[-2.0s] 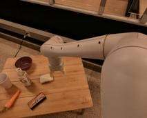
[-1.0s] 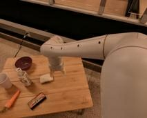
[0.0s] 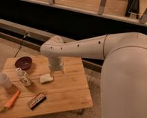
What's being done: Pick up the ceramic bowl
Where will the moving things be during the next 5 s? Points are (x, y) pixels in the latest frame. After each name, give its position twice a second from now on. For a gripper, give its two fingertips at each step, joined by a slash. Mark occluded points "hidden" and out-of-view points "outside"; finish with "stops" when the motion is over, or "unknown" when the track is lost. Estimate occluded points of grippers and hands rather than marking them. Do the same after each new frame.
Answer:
robot's right gripper: (52, 78)/(66, 76) (52, 78)/(66, 76) (50, 77)/(64, 74) (45, 74)/(59, 69) (38, 68)/(51, 63) (29, 64)/(42, 58) (23, 61)/(36, 55) (23, 61)/(35, 56) (24, 63)/(35, 58) (27, 66)/(38, 61) (34, 67)/(37, 66)

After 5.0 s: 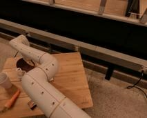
purple ceramic bowl: (25, 65) (26, 67) (20, 70) (19, 69) (19, 69) (19, 69) (19, 70) (20, 72) (20, 71) (19, 66) (23, 61)
robot's right gripper: (34, 67)/(37, 66) (34, 66)/(35, 66) (34, 64)/(35, 64) (30, 63)/(32, 62) (23, 67)/(33, 61) (21, 71)/(33, 63) (24, 70)/(30, 67) (28, 69)/(29, 68) (27, 66)/(28, 66) (23, 60)/(24, 59) (31, 54)/(31, 54)

